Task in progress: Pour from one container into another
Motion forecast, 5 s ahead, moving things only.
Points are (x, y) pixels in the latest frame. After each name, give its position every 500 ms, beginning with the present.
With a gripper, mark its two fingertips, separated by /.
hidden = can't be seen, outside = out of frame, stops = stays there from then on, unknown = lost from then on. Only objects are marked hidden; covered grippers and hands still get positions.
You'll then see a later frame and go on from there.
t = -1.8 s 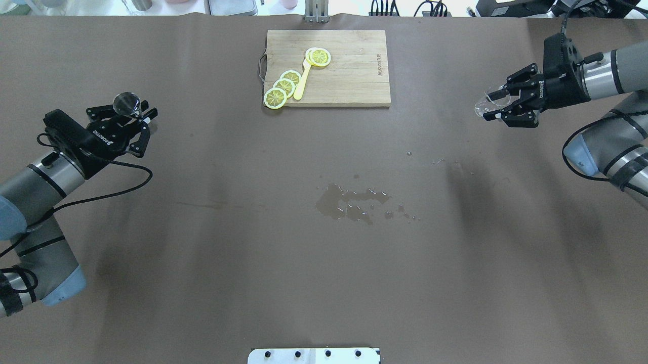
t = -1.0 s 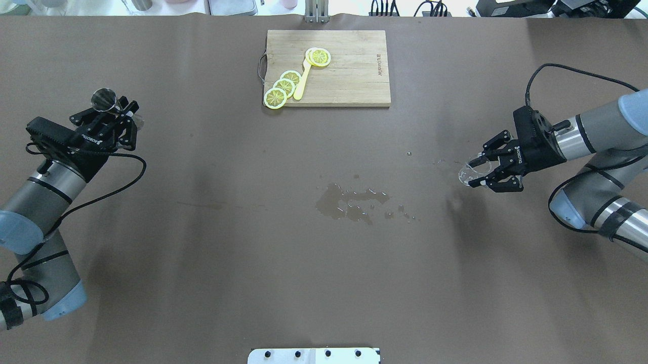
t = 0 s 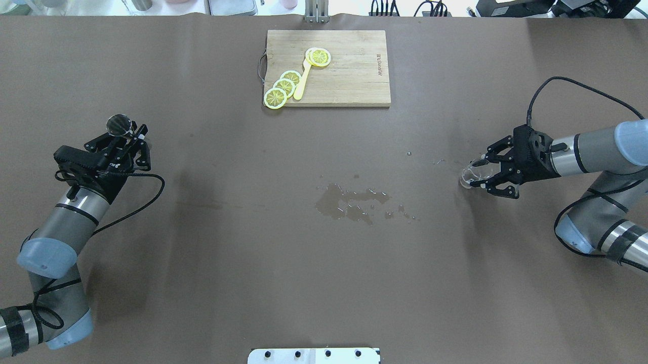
metal jigger: (131, 136) (134, 139) (135, 141) (135, 142) (135, 145) (135, 147) (135, 148) (135, 150) stops
robot's left gripper: (138, 124)/(146, 126) (139, 127)/(148, 130) (139, 130)/(147, 132) (137, 131)/(146, 133) (137, 133)/(146, 135) (137, 136)/(146, 138) (139, 139)/(148, 141) stops
robot's right gripper: (471, 183)/(471, 165) (475, 192)/(475, 174) (475, 194)/(475, 176) (478, 198)/(478, 166) (479, 196)/(479, 161) (476, 194)/(476, 160) (480, 184)/(482, 149) (491, 152)/(498, 121) (507, 127)/(521, 100) (544, 120)/(566, 101) (598, 115)/(629, 102)

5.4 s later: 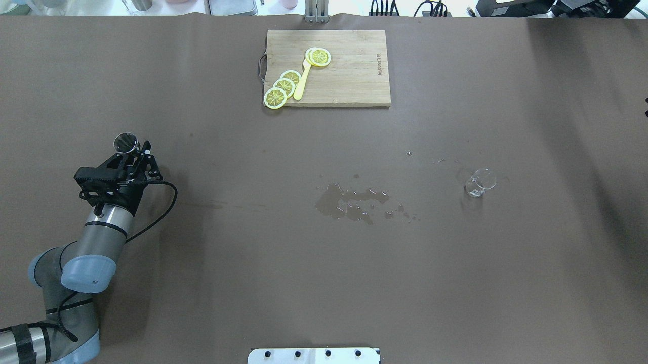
robot's left gripper: (140, 143)/(149, 143) (142, 142)/(151, 143) (145, 142)/(153, 143) (146, 144)/(155, 144) (148, 145)/(156, 146) (147, 146)/(158, 147) (142, 146)/(162, 148) (133, 148)/(167, 151) (127, 149)/(164, 151) (109, 149)/(148, 152) (101, 143)/(141, 147)
robot's right gripper: (647, 117)/outside outside outside outside outside stops

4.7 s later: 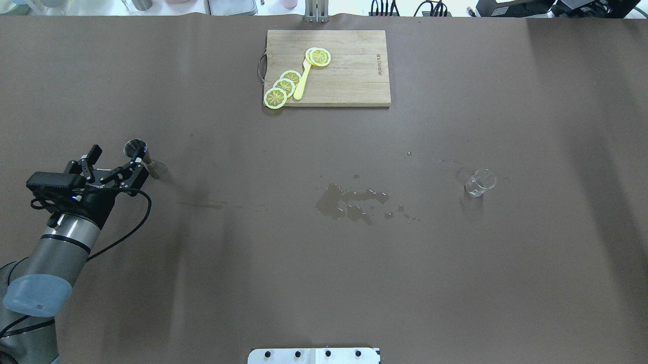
robot's left gripper: (103, 147)/(143, 150) (100, 140)/(141, 146) (102, 120)/(143, 128) (105, 84)/(145, 90) (61, 58)/(103, 58) outside/(43, 56) outside outside outside outside outside

